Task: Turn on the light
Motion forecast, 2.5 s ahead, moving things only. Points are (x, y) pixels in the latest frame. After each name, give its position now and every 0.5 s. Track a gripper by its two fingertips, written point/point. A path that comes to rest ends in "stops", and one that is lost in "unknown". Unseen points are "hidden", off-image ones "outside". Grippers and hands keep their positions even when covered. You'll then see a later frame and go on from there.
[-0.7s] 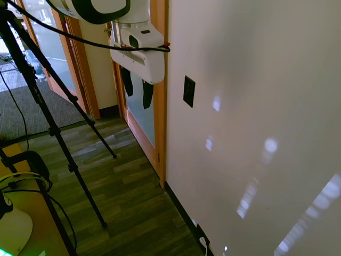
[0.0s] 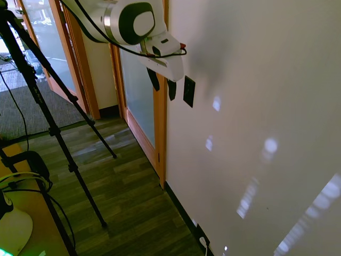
robot gripper: (158, 91)/(172, 100) (174, 96)/(186, 105) (178, 97)/(187, 103) (183, 99)/(188, 102) (185, 95)/(188, 97) (185, 87)/(188, 89)

